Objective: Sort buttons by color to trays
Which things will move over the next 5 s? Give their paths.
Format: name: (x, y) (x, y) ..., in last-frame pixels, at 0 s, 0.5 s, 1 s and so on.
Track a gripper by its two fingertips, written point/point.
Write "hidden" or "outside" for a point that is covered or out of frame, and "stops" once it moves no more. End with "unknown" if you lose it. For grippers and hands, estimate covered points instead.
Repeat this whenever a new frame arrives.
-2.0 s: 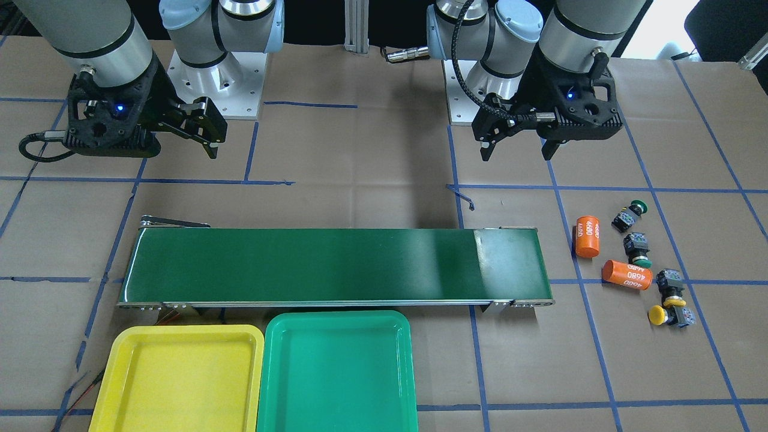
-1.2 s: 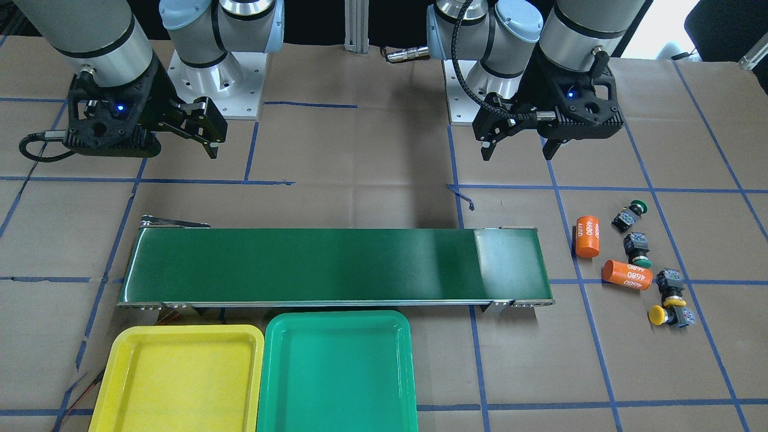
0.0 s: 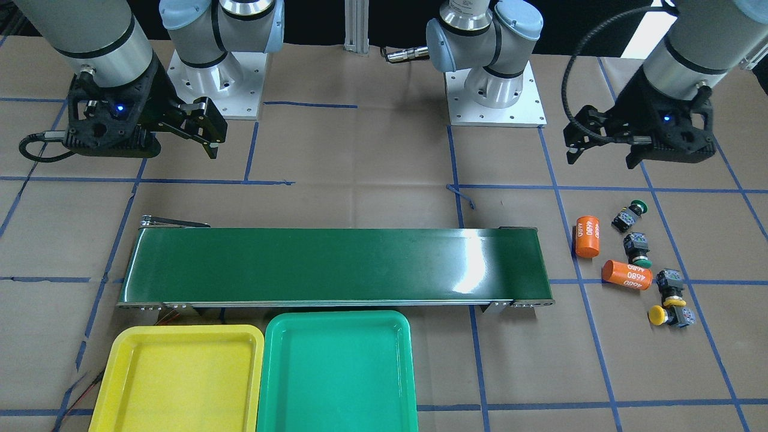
orange cylinder: (587, 236) (587, 236) (587, 236) (589, 236) (591, 236) (594, 236) (575, 236) (543, 238) (509, 242) (487, 251) (467, 257)
robot's left gripper: (623, 165)/(570, 161) (658, 191)/(611, 180) (637, 227)/(596, 214) (616, 248)/(578, 235) (601, 247)/(570, 236) (599, 243)/(578, 237) (583, 240)/(560, 229) (541, 241)/(522, 224) (511, 250)/(502, 229) (490, 262)/(485, 240) (503, 274)/(492, 233)

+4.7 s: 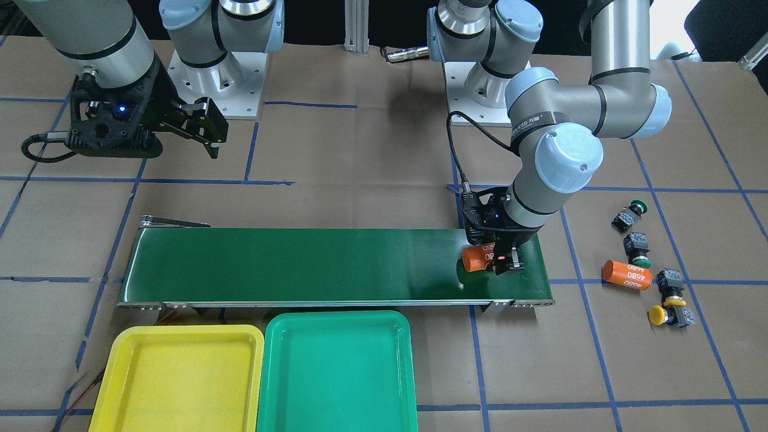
orange cylinder: (481, 257) (457, 257) (434, 257) (408, 257) (382, 257) (357, 257) (331, 257) (304, 257) (278, 257) (252, 257) (226, 257)
green push button: (629, 216) (629, 216) (629, 216) (629, 216) (629, 216) (631, 216) (630, 217) (623, 221) (559, 243) (515, 251) (478, 257)
robot's left gripper: (490, 267)/(484, 239) (538, 274)/(519, 234) (643, 255)/(608, 221) (663, 229)/(628, 202) (651, 227)/(619, 202) (638, 232)/(612, 210) (637, 226)/(623, 215) (624, 232)/(609, 218) (561, 254)/(552, 235) (491, 266)/(487, 248) (482, 270)/(477, 241)
robot's right gripper: (213, 154)/(151, 151) (213, 154)/(151, 152) (217, 147)/(157, 163) (222, 142)/(179, 179) (224, 177)/(202, 222) (228, 185)/(208, 228) (242, 170)/(227, 213) (242, 160)/(233, 204) stops

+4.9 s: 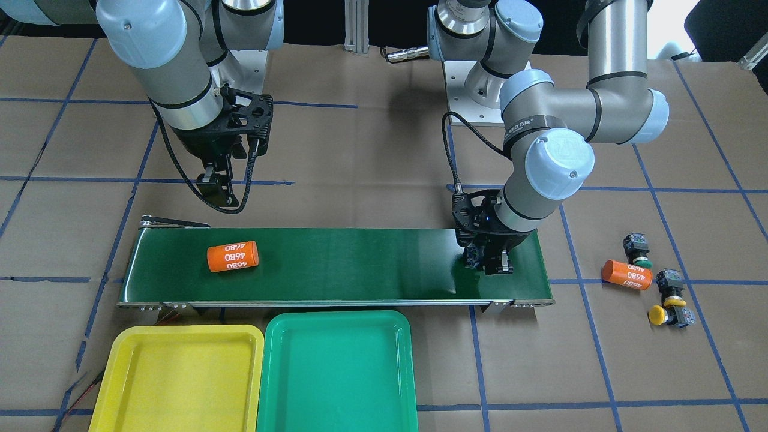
orange cylinder: (232, 257) (210, 256) (183, 258) (144, 266) (105, 274) (77, 282) (75, 291) (74, 299) stops
green push button: (482, 257) (462, 260) (440, 262) (412, 262) (384, 262) (356, 262) (331, 262) (306, 262) (280, 263) (254, 264) (249, 300)
green push button: (637, 250) (637, 250) (637, 250) (637, 250) (637, 250) (637, 249) (637, 249) (636, 248) (570, 250) (499, 251) (482, 256)
robot's left gripper: (481, 267)/(477, 244) (517, 278)/(502, 236) (620, 269)/(586, 232) (686, 252)/(643, 227) (675, 252)/(636, 237) (652, 257)/(622, 246) (649, 255)/(631, 249) (643, 252)/(623, 242) (565, 258)/(550, 241) (501, 260)/(495, 240) (490, 267)/(486, 248)
robot's right gripper: (242, 160)/(233, 204) (243, 160)/(235, 204) (242, 161)/(234, 205) (244, 165)/(236, 209) (248, 169)/(241, 213) (280, 192)/(277, 235) (307, 224)/(305, 265) (305, 240)/(301, 280) (271, 257)/(266, 283) (244, 262)/(240, 280) (218, 275)/(211, 295)

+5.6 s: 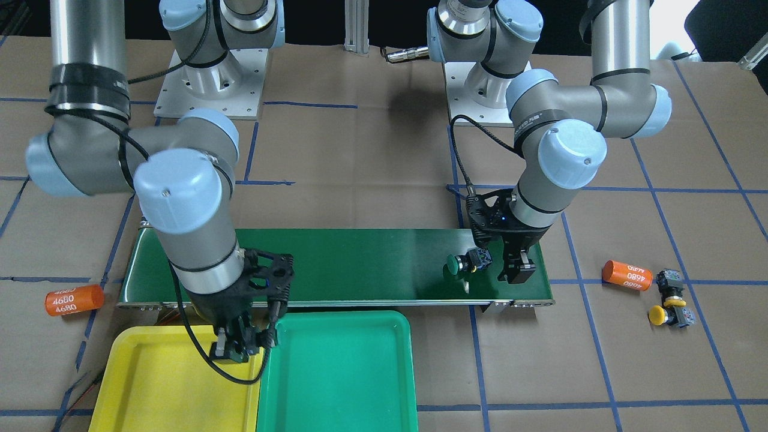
green push button: (246, 343) (275, 352) (303, 360) (323, 366) stops
green push button: (469, 262) (442, 262) (416, 262) (389, 262) (364, 262) (341, 262) (319, 262) (298, 262) (269, 267) (261, 293) (268, 332)
yellow push button: (671, 288) (671, 288) (671, 288) (671, 288) (671, 288) (668, 285) (664, 279) (660, 274) (572, 272) (518, 269) (492, 264)
robot's left gripper: (512, 278)/(500, 242) (623, 283)/(593, 251) (690, 280)/(651, 254) (712, 302)/(675, 279) (696, 303)/(662, 281) (679, 298)/(652, 281) (680, 288)/(662, 277) (643, 282)/(626, 266) (556, 283)/(547, 263) (499, 268)/(496, 248) (508, 274)/(499, 237)
robot's right gripper: (258, 345)/(254, 368) (307, 357)/(305, 382) (302, 298)/(297, 348) (276, 224)/(272, 271) (280, 217)/(274, 263) (299, 236)/(293, 280) (304, 242)/(302, 285) (290, 244)/(291, 285) (263, 259)/(262, 283) (233, 264)/(231, 285) (235, 313)/(232, 336)

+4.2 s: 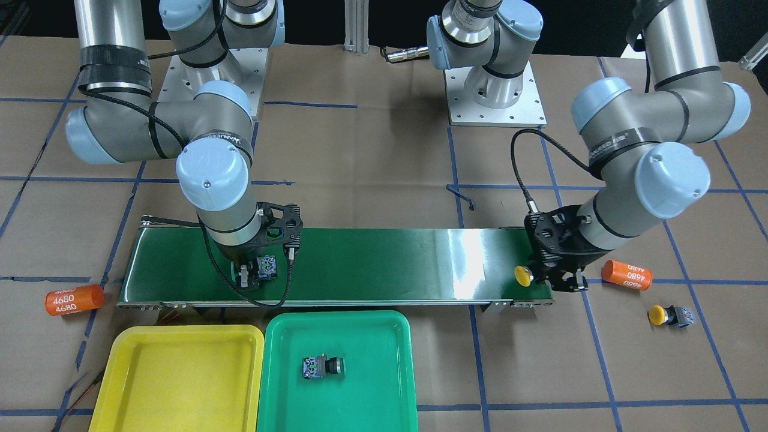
green push button: (257, 270) (264, 309) (271, 348) (278, 388) (291, 395) (304, 402) (313, 407) stops
yellow push button: (534, 271) (507, 267) (481, 262) (454, 258) (423, 258) (391, 258) (361, 258) (335, 257) (308, 258) (281, 261) (253, 264)
yellow push button: (671, 316) (671, 316) (671, 316) (671, 316) (672, 317) (673, 319) (668, 320) (648, 317) (603, 304) (543, 284) (483, 265)
robot's left gripper: (527, 277)/(521, 257) (495, 266)/(492, 244) (537, 281)/(519, 240) (642, 305)/(609, 266) (687, 327)/(662, 285) (681, 344)/(664, 302) (669, 334)/(661, 316) (658, 326)/(649, 311) (593, 308)/(583, 292) (515, 282)/(509, 267) (479, 274)/(475, 252)
robot's right gripper: (251, 262)/(250, 282) (226, 276)/(223, 297) (253, 344)/(251, 369) (303, 389)/(302, 419) (294, 349)/(290, 405) (261, 245)/(256, 301) (278, 211)/(271, 262) (305, 230)/(299, 274) (311, 235)/(305, 277) (284, 249)/(281, 277) (250, 259)/(247, 278)

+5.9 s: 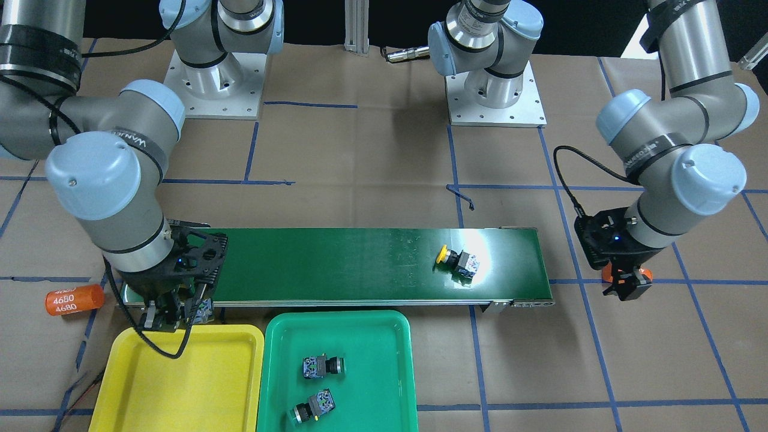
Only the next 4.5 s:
orange cylinder: (626, 275) (626, 275) (626, 275) (619, 270) (606, 262) (552, 260) (495, 259) (468, 259) (443, 258) (423, 257)
yellow push button: (190, 312) (193, 336) (197, 360) (198, 368) stops
yellow push button: (457, 262) (434, 262) (411, 262) (385, 262) (356, 262) (330, 262) (304, 263) (277, 265) (250, 267) (218, 262)
robot's left gripper: (603, 291)/(586, 249) (631, 293)/(626, 253) (627, 295)/(624, 258) (625, 292)/(622, 272) (610, 277)/(605, 255) (538, 275)/(532, 252) (500, 273)/(495, 247) (507, 278)/(493, 235) (511, 255)/(475, 213) (526, 216)/(467, 195)
robot's right gripper: (189, 302)/(181, 324) (183, 350)/(174, 374) (188, 333)/(169, 382) (205, 257)/(189, 311) (246, 216)/(236, 267) (294, 216)/(285, 262) (310, 238)/(299, 280) (282, 248)/(270, 288) (243, 257)/(236, 279) (199, 257)/(194, 273)

